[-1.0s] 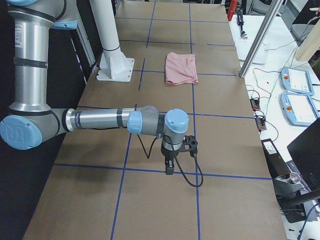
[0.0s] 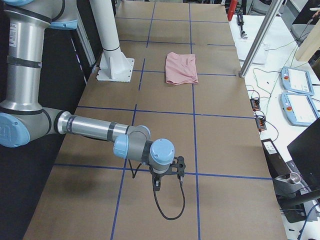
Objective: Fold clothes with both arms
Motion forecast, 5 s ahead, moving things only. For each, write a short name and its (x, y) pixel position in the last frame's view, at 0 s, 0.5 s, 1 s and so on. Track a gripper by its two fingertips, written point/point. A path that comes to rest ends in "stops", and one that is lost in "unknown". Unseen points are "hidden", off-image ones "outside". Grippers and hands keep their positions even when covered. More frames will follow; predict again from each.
robot's left gripper: outside outside/(171, 1) stops
robot's right gripper: (157, 166)/(156, 185) (156, 168)/(155, 187) (158, 166)/(158, 185) (162, 165)/(162, 183) (161, 166)/(161, 185) (164, 161)/(164, 179) stops

